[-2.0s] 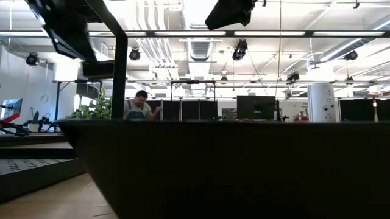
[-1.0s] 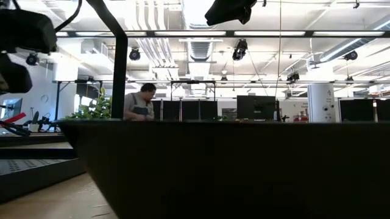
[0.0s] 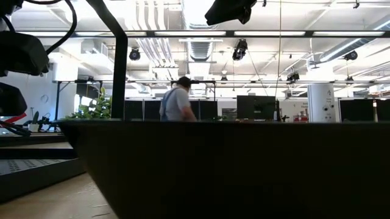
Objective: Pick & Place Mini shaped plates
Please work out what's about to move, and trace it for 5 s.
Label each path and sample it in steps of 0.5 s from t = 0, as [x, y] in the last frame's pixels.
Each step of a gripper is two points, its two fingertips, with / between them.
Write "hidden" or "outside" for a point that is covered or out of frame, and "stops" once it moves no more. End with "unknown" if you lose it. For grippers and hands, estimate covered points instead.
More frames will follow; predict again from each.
robot's left gripper: outside outside outside outside outside [88, 61]/[87, 57] [109, 34]/[110, 32] [112, 24]/[113, 22] stops
robot's right gripper: [207, 19]/[208, 23] [207, 19]/[208, 23] [205, 17]/[207, 22] [204, 16]/[206, 20] [205, 19]/[206, 23] [208, 35]/[210, 38] [221, 84]/[221, 85] [226, 114]/[226, 114] [219, 128]/[222, 129] [220, 132]/[222, 133] [220, 139]/[222, 140]

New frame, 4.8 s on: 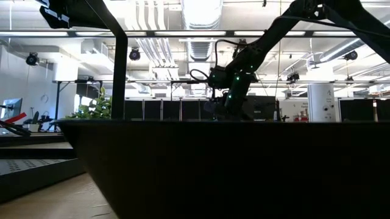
black teardrop mini plate: hidden hidden hidden hidden hidden hidden hidden [172, 60] [165, 51] [160, 45] [160, 45]
robot's left gripper: [112, 24]/[113, 22] [112, 25]/[113, 22] [112, 25]/[113, 22] [112, 25]/[113, 22] [112, 25]/[113, 22] [112, 25]/[113, 22] [112, 25]/[113, 22] [115, 27]/[116, 25] [130, 23]/[133, 21] [142, 30]/[146, 30] [145, 40]/[149, 40]
robot's right gripper: [220, 139]/[222, 140] [220, 139]/[220, 139] [220, 135]/[220, 135] [221, 137]/[222, 137] [219, 136]/[222, 137] [220, 137]/[220, 137] [213, 120]/[213, 120] [197, 70]/[197, 70] [183, 51]/[183, 51] [179, 46]/[179, 46] [179, 46]/[179, 46]

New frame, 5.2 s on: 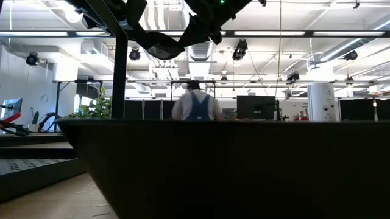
black teardrop mini plate: [160, 46] [158, 44] [153, 43] [126, 43] [71, 40] [4, 64] hidden hidden hidden hidden hidden
robot's left gripper: [145, 40]/[148, 40] [146, 37]/[146, 37] [141, 37]/[141, 37] [114, 42]/[114, 42] [59, 45]/[59, 45] outside outside outside outside outside outside
robot's right gripper: [178, 46]/[179, 46] [176, 43]/[177, 44] [182, 21]/[184, 24] outside/[206, 4] outside/[208, 1] stops

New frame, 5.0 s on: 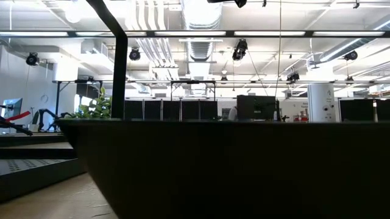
robot's left gripper: outside outside outside outside outside [38, 15]/[37, 8] [95, 15]/[95, 15] [114, 25]/[114, 25] [116, 22]/[116, 22] stops
robot's right gripper: outside/[208, 1] outside/[208, 1] outside/[208, 1] outside/[208, 1] outside/[208, 1] outside [246, 12]/[246, 12] [262, 46]/[262, 46] [279, 84]/[279, 84] [283, 107]/[283, 107] [287, 126]/[288, 126]

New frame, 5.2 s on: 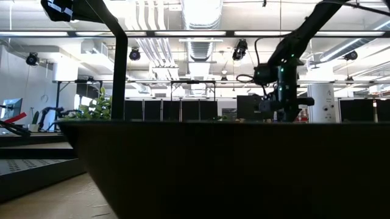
robot's right gripper: [287, 130]/[287, 130] [286, 130]/[286, 130] [287, 129]/[287, 129] [289, 129]/[289, 129] [285, 125]/[285, 125] [285, 125]/[285, 125] [284, 125]/[286, 125] [280, 129]/[284, 129] [285, 138]/[289, 137] [287, 142]/[290, 141] [290, 135]/[290, 135]

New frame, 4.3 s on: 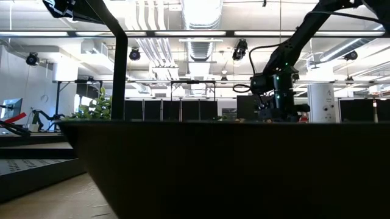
black square mini plate: hidden hidden [277, 116] [251, 92] [227, 75] [207, 61] stops
robot's left gripper: [117, 22]/[117, 22] [117, 22]/[117, 22] [117, 22]/[117, 22] [120, 20]/[121, 20] [151, 21]/[152, 22] [175, 30]/[176, 32] [192, 37]/[194, 39] [196, 48]/[197, 51] [195, 50]/[196, 53] [197, 47]/[197, 51] [196, 51]/[196, 55]
robot's right gripper: [286, 139]/[289, 138] [289, 141]/[289, 141] [280, 116]/[280, 116] [248, 89]/[248, 89] [225, 71]/[225, 71] [215, 63]/[215, 63] [213, 61]/[213, 61] stops

